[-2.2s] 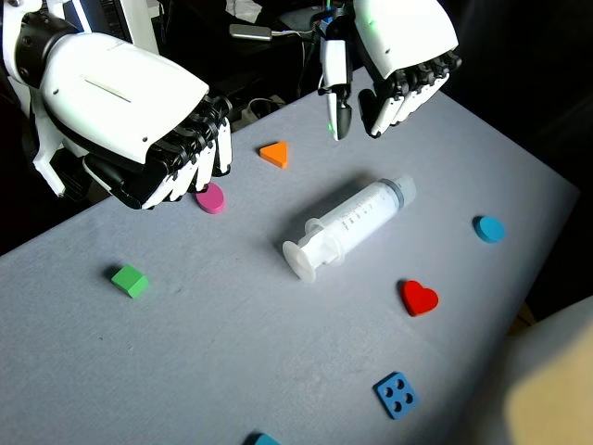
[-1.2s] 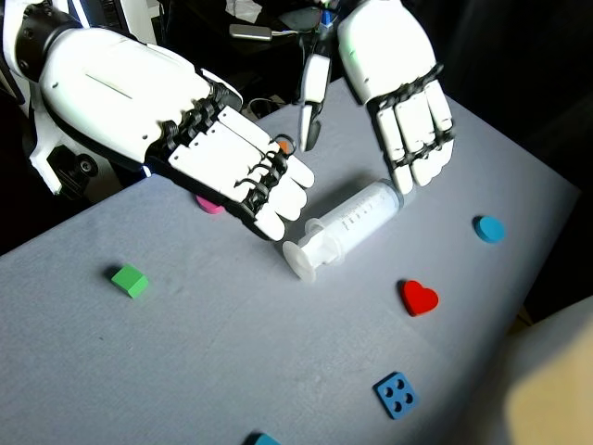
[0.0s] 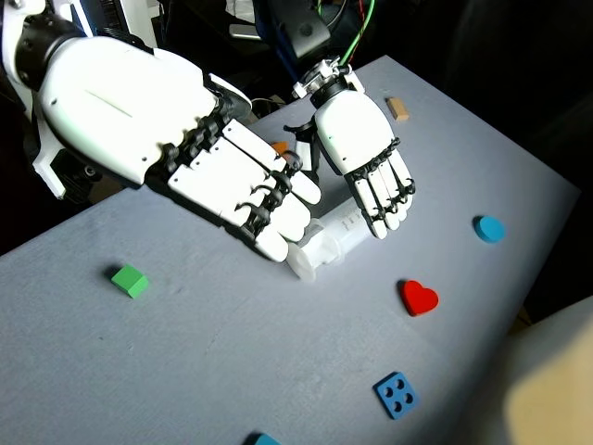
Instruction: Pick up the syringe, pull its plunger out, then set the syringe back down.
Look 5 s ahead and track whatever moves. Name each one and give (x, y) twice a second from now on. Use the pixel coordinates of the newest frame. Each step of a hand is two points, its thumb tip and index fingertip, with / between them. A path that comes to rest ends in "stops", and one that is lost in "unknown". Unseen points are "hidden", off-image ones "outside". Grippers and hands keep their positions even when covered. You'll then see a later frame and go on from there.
large clear plastic syringe: (350, 226) (350, 226) (350, 226) (350, 226) (348, 223) (344, 219) (337, 216) (347, 215) (366, 212) (375, 210) (369, 212)
left robot hand: (248, 111)/(318, 198) (252, 96)/(314, 205) (263, 105)/(306, 241) (272, 108)/(312, 254) (275, 120)/(314, 264) (271, 140)/(305, 280) (269, 151)/(311, 278) (260, 187)/(309, 293) (257, 189)/(310, 292) (265, 190)/(318, 293) (285, 205)/(336, 304)
right robot hand: (311, 188)/(381, 236) (313, 198)/(384, 242) (313, 216)/(379, 255) (314, 220)/(379, 263) (315, 219)/(372, 259) (316, 217)/(358, 251) (308, 215)/(347, 250) (317, 209)/(353, 257) (334, 202)/(373, 256) (343, 199)/(384, 256) (338, 199)/(377, 260)

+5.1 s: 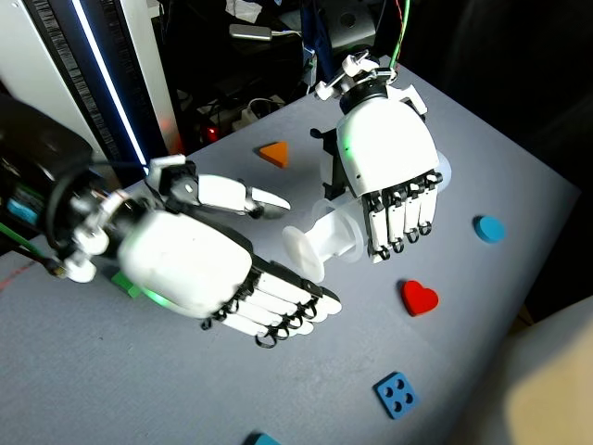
large clear plastic syringe: (368, 212) (368, 212) (369, 212) (369, 212) (370, 211) (367, 211) (363, 211) (350, 215) (342, 219) (341, 222) (342, 225)
left robot hand: (289, 208)/(340, 306) (296, 201)/(348, 292) (310, 209)/(358, 296) (318, 207)/(367, 294) (323, 210)/(371, 289) (322, 207)/(359, 273) (319, 201)/(343, 254) (304, 201)/(325, 253) (284, 206)/(307, 261) (272, 210)/(295, 265) (267, 220)/(289, 274)
right robot hand: (336, 199)/(375, 261) (336, 199)/(375, 261) (337, 199)/(376, 261) (338, 199)/(377, 261) (337, 199)/(376, 261) (335, 198)/(372, 261) (332, 196)/(368, 261) (324, 196)/(358, 263) (324, 196)/(357, 266) (329, 196)/(363, 267) (334, 196)/(367, 266)

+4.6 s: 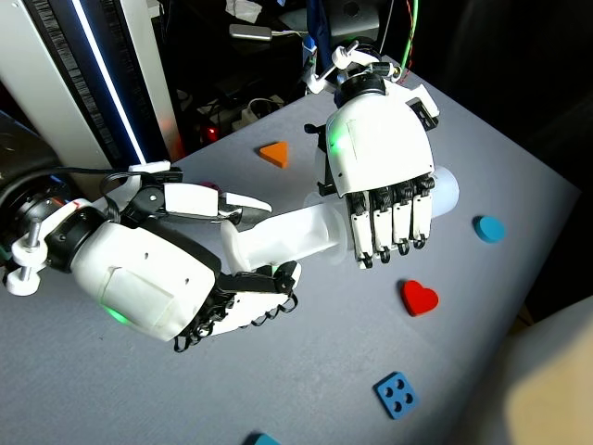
large clear plastic syringe: (341, 222) (343, 225) (345, 225) (340, 229) (338, 230) (337, 231) (337, 232) (342, 232) (349, 231) (338, 240) (317, 255)
left robot hand: (271, 210)/(294, 265) (266, 222)/(288, 276) (264, 229)/(286, 281) (257, 233)/(280, 286) (253, 236)/(275, 290) (251, 238)/(273, 293) (251, 238)/(274, 295) (254, 240)/(277, 331) (258, 244)/(282, 391) (255, 208)/(287, 380) (243, 165)/(284, 312)
right robot hand: (330, 196)/(364, 267) (335, 197)/(368, 266) (336, 197)/(371, 267) (336, 197)/(372, 267) (337, 197)/(373, 267) (338, 197)/(375, 267) (339, 197)/(377, 268) (341, 197)/(379, 265) (345, 199)/(383, 261) (336, 209)/(371, 266) (320, 225)/(351, 277)

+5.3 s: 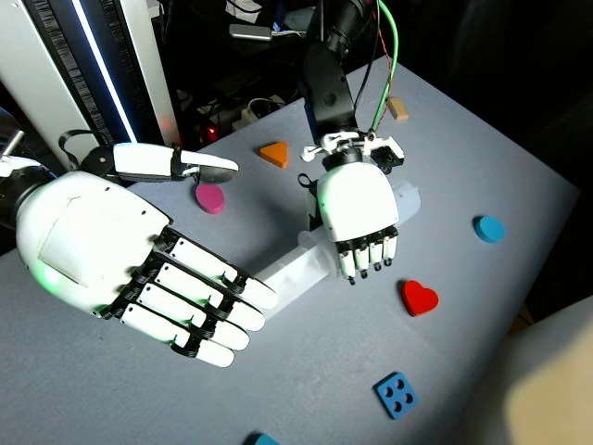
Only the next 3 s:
large clear plastic syringe: (314, 260) (311, 263) (308, 266) (304, 270) stops
left robot hand: (237, 170)/(276, 301) (235, 178)/(272, 303) (234, 182)/(271, 303) (234, 183)/(273, 304) (233, 188)/(268, 300) (226, 212)/(239, 277) (220, 232)/(216, 259)
right robot hand: (318, 231)/(349, 280) (317, 234)/(351, 283) (316, 235)/(366, 284) (315, 234)/(389, 284) (318, 228)/(407, 274) (340, 203)/(396, 220) (357, 183)/(388, 177)

